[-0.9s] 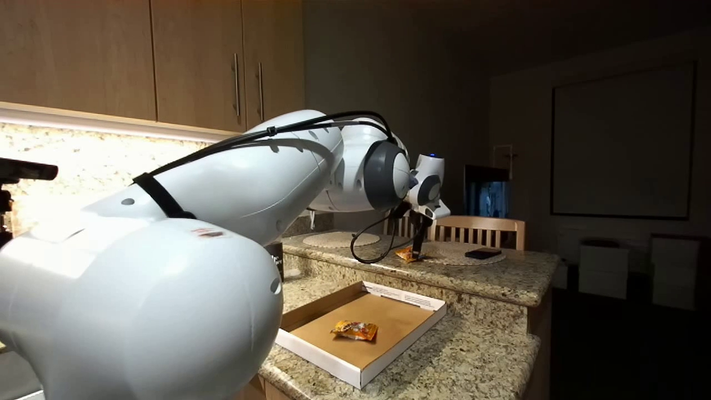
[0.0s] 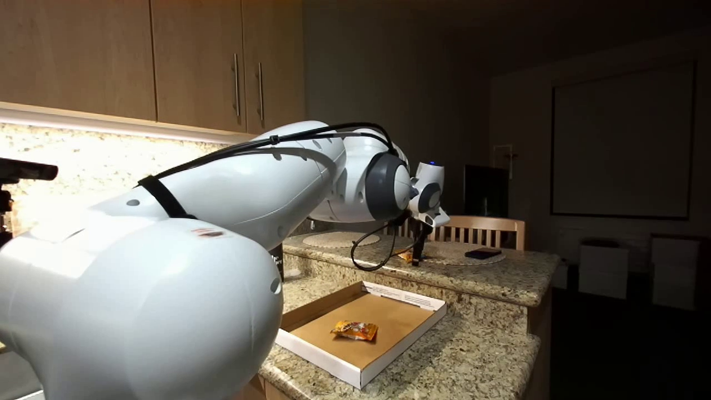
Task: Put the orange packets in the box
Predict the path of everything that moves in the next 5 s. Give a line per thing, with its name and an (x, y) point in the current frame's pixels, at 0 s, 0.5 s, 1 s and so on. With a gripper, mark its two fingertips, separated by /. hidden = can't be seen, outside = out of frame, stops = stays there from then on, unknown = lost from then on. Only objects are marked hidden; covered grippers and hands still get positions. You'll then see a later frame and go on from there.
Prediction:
orange snack packet: (409, 254) (409, 254) (409, 254) (409, 254) (409, 254) (409, 254) (411, 256) (414, 259) (414, 268) (404, 290) (397, 307)
gripper: (416, 265)/(418, 252) (416, 267)/(418, 257) (415, 266)/(417, 260) (406, 267)/(409, 256) (406, 262)/(408, 249) (405, 267)/(407, 254) (408, 269)/(409, 259) (410, 270)/(411, 262) (408, 278)/(410, 272) (387, 272)/(388, 276) (389, 244)/(395, 245)

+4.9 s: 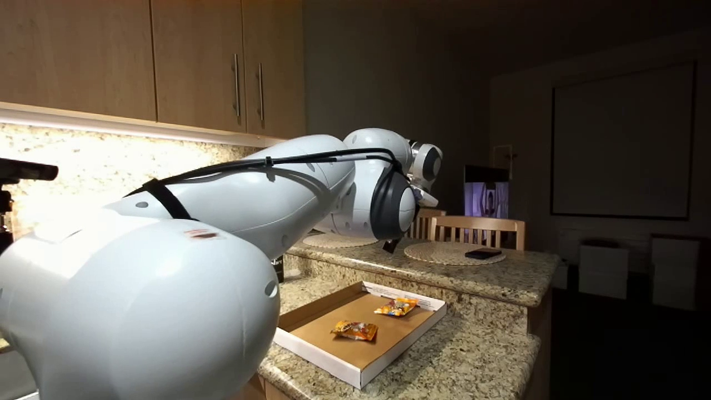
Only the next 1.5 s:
gripper: (386, 251)/(390, 254) (396, 230)/(402, 227) (404, 221)/(407, 214) (408, 215)/(409, 207)

